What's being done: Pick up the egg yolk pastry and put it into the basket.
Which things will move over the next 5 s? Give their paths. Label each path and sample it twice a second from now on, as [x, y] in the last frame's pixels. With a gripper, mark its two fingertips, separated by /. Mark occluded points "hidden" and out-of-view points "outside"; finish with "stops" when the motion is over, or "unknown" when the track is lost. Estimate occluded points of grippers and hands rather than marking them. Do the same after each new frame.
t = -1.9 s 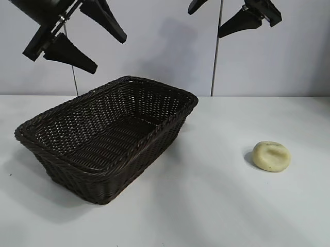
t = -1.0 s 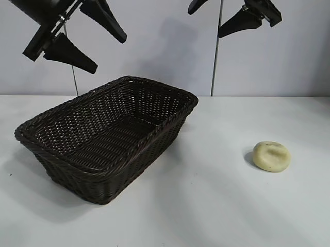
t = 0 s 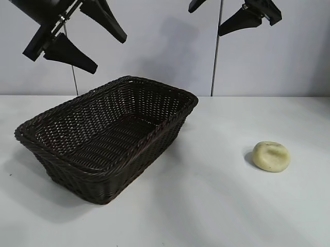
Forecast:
dark wicker basket: [106, 138] [106, 138] [106, 138] [106, 138] [106, 138] [109, 137] [116, 128] [126, 116] [133, 113] [143, 130] [143, 149]
left gripper: [95, 70]/[125, 40] [52, 61]/[92, 35] [23, 95]/[71, 70] [25, 153]/[72, 125] [40, 174]/[79, 143] [54, 176]/[69, 157] [56, 161]/[63, 150] [54, 141]/[60, 134] [62, 129]/[68, 124] [73, 130]/[80, 126] [75, 144]/[82, 141]

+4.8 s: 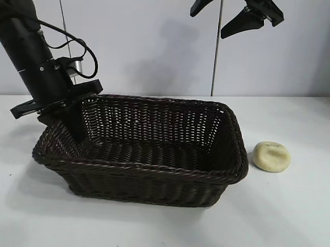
left gripper: [74, 144]/[81, 140] [76, 146]/[84, 143] [61, 142]/[96, 136] [65, 105]/[98, 90] [69, 68]/[100, 43] [86, 73]/[112, 40] [107, 70]/[133, 35] stops
right gripper: [192, 14]/[222, 36] [192, 15]/[222, 37] [192, 15]/[222, 37] [192, 16]/[222, 37] [192, 16]/[222, 38] [191, 17]/[222, 39] [191, 19]/[222, 40] [205, 31]/[237, 51] [235, 56]/[270, 73] [267, 84]/[305, 97] [259, 123]/[295, 136]

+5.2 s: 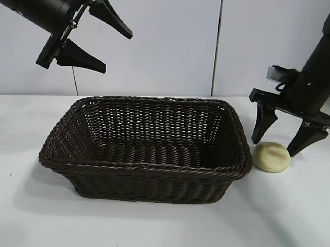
pale yellow egg yolk pastry: [271, 156] [271, 155] [265, 110] [230, 82] [198, 68] [178, 101] [168, 125] [164, 143] stops
right gripper: [255, 142]/[291, 155] [262, 151]/[281, 149] [257, 107]/[275, 102] [221, 78]/[241, 72] [190, 65]/[210, 57] [169, 98]/[187, 91] [163, 94]/[190, 94] [164, 70]/[206, 81] [188, 30]/[225, 58] [181, 22]/[216, 54] [181, 21]/[216, 52]

